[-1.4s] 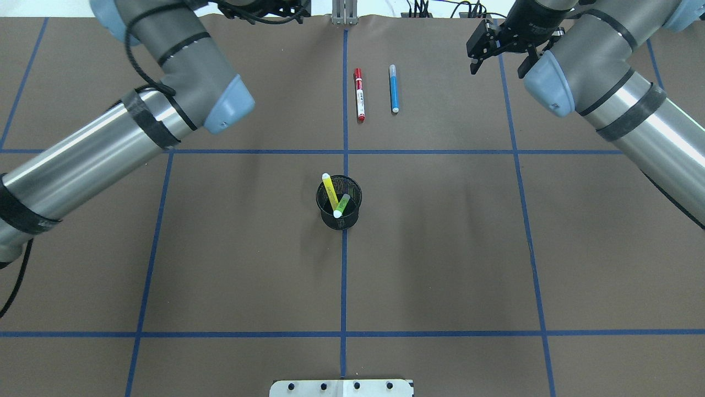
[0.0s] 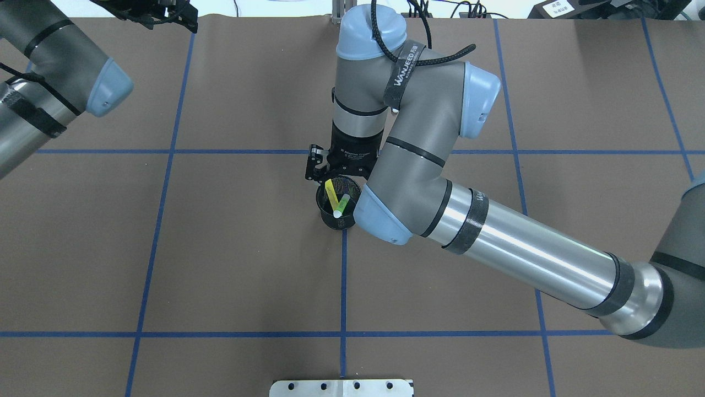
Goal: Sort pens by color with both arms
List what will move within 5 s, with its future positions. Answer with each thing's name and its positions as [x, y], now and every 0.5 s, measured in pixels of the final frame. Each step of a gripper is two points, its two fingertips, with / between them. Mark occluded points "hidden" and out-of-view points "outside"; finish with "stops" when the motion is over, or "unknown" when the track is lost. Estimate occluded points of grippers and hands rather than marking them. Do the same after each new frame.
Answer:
green marker: [342, 205] hidden hidden hidden hidden [336, 196] [345, 178] [354, 158] hidden hidden hidden
robot's right gripper: [325, 192]/[371, 196] [322, 202]/[361, 204] [326, 212]/[350, 213] [330, 216]/[349, 216] [334, 216]/[345, 217] [332, 206]/[341, 207] [336, 196]/[346, 197] [349, 161]/[360, 162] [343, 113]/[354, 114] [342, 82]/[351, 82] [335, 77]/[343, 77]

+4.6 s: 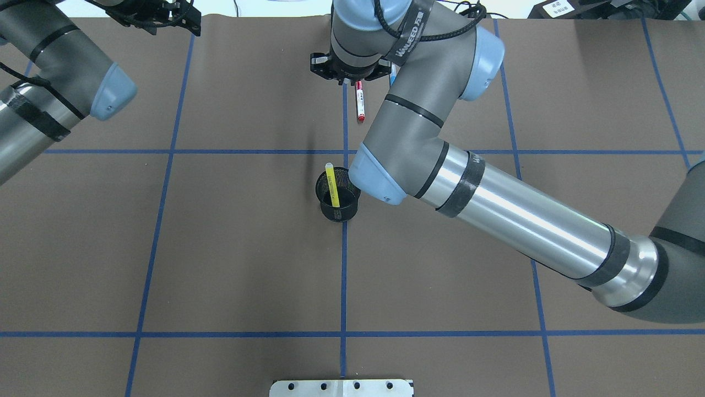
robot's left gripper: [156, 31]/[197, 33] [156, 32]/[196, 34] [159, 35]/[199, 37] [160, 37]/[200, 39] [161, 39]/[201, 40] [176, 40]/[216, 38] [222, 72]/[267, 68] [275, 124]/[321, 117] [303, 148]/[347, 142] [308, 163]/[348, 159] [319, 166]/[341, 163]
robot's right gripper: [341, 78]/[350, 78] [335, 80]/[343, 80] [338, 99]/[345, 99] [338, 108]/[345, 107] [332, 108]/[346, 107] [322, 78]/[360, 76] [374, 44]/[414, 44] [416, 60]/[456, 62] [427, 72]/[467, 75] stops

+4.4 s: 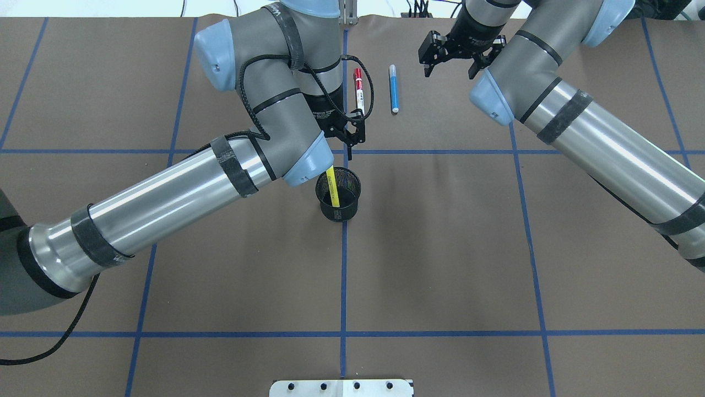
yellow marker: [333, 185] [333, 185] [333, 185] [333, 185] [333, 186] [333, 188] [331, 183] [318, 136] [299, 60] [283, 2] hidden
robot's left gripper: [306, 161]/[348, 156] [317, 165]/[343, 162] [319, 168]/[340, 166] [320, 172]/[339, 170] [322, 172]/[335, 171] [327, 171]/[335, 170] [324, 166]/[333, 165] [303, 107]/[314, 106] [288, 40]/[298, 38] outside [275, 17]/[284, 15]

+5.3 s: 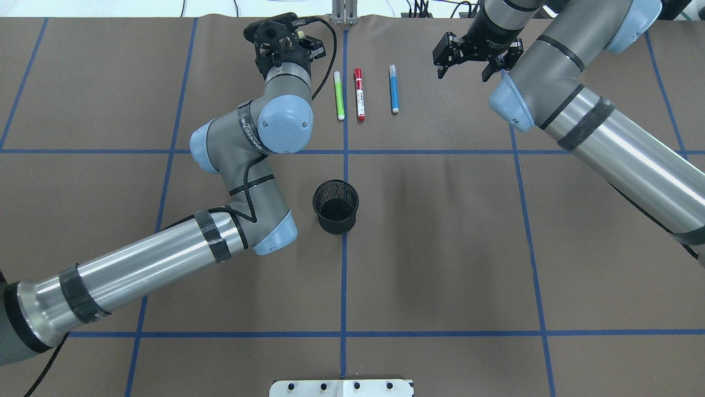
yellow marker: hidden hidden [313, 58] [322, 74] [325, 80] stops
robot's left gripper: [287, 38]/[295, 36] [291, 52]/[298, 49] [300, 51]/[306, 47] [302, 58]/[309, 55] [303, 63]/[309, 59] [303, 66]/[320, 56] [320, 55]/[357, 40] [290, 29]/[330, 20] [177, 27]/[220, 28] [23, 15]/[70, 29] outside
robot's right gripper: [441, 75]/[481, 78] [443, 79]/[484, 81] [443, 80]/[483, 82] [443, 80]/[484, 83] [446, 82]/[486, 85] [447, 83]/[487, 85] [449, 79]/[489, 82] [464, 57]/[506, 63] [518, 43]/[560, 52] [584, 49]/[627, 49] [633, 65]/[676, 65]

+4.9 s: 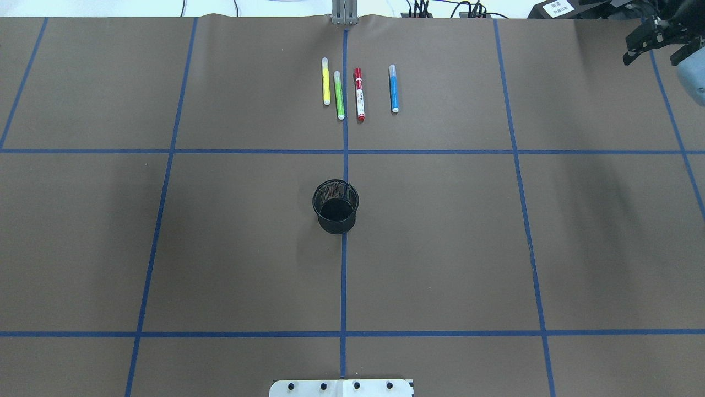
robot's right gripper: [625, 61]/[669, 61] [672, 83]/outside outside outside outside outside outside outside stops

